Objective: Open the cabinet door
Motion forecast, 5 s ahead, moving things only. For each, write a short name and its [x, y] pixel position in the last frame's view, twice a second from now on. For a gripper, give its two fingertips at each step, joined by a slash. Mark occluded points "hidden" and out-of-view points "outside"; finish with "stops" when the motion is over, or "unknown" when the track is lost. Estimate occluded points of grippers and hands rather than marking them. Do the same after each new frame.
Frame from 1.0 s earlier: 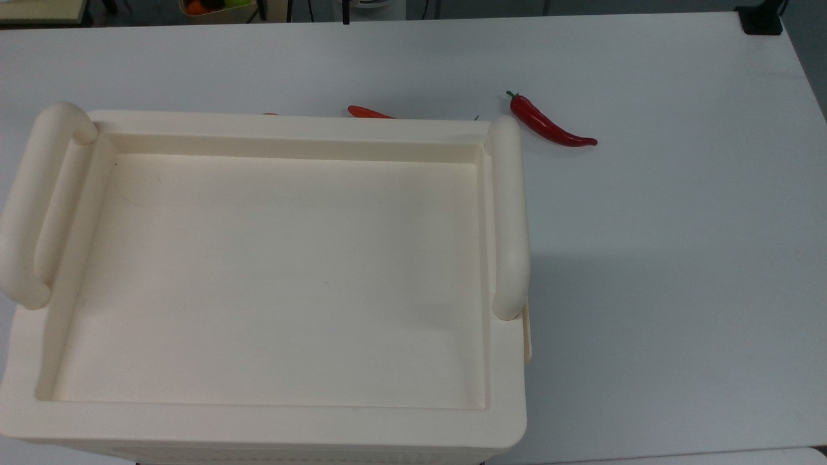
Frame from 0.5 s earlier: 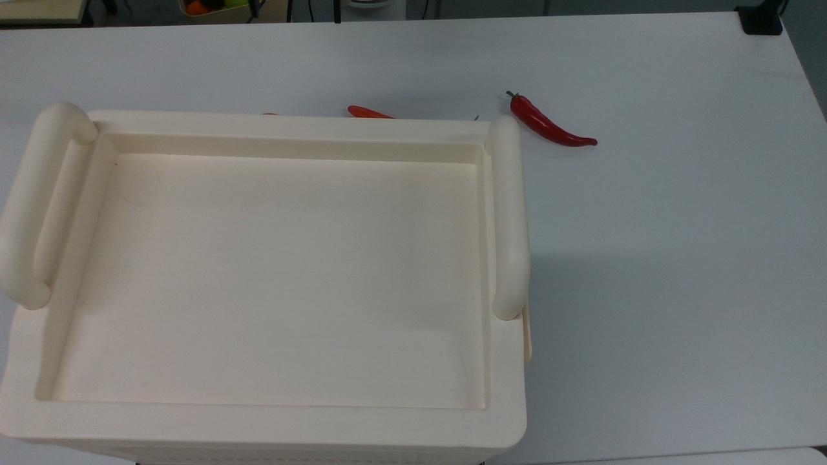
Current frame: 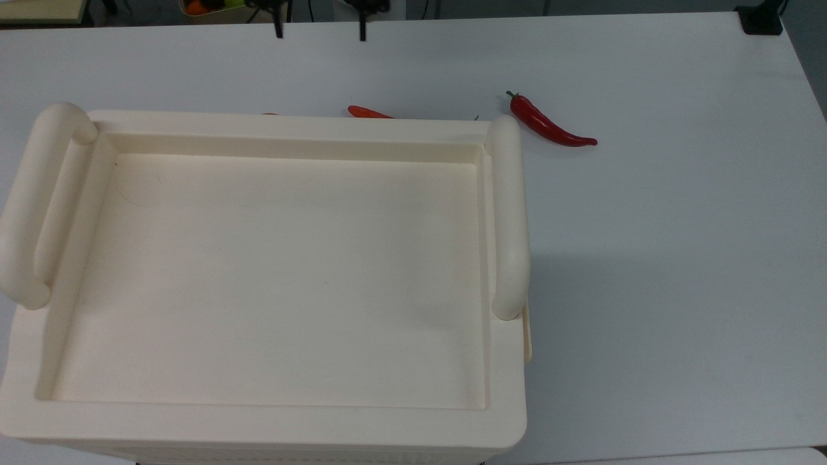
cream cabinet door: hidden hidden hidden hidden hidden hidden hidden hidden [311, 159] [309, 155] [301, 143]
gripper: [286, 36]/[361, 37] [340, 103]/[417, 105] [362, 136]/[446, 136] [382, 162]/[463, 161] [407, 183]/[444, 184] [424, 184]/[441, 184] [426, 178]/[439, 178] [416, 146]/[434, 147] [361, 75]/[441, 83] [360, 49]/[455, 54] [382, 95]/[474, 96]

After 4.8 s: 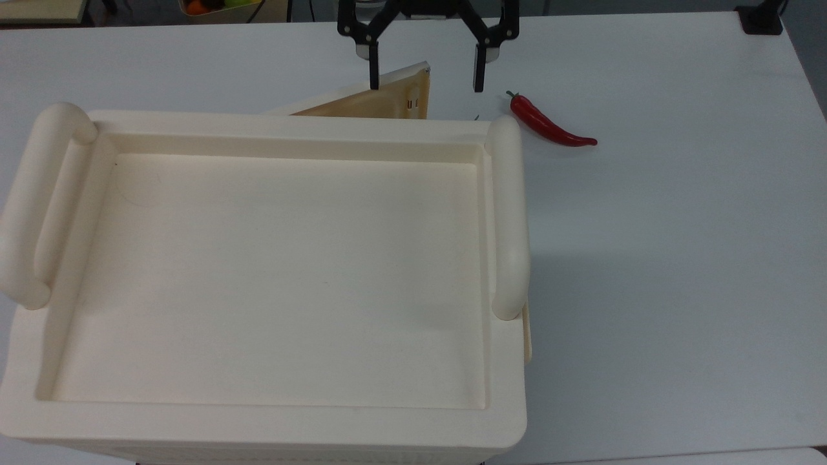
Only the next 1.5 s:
cream cabinet door: [306, 149] [291, 131] [261, 108] [225, 93]
gripper: [380, 84]/[473, 86] [373, 88]/[460, 92] [325, 18]/[407, 27] [316, 13]/[390, 19]

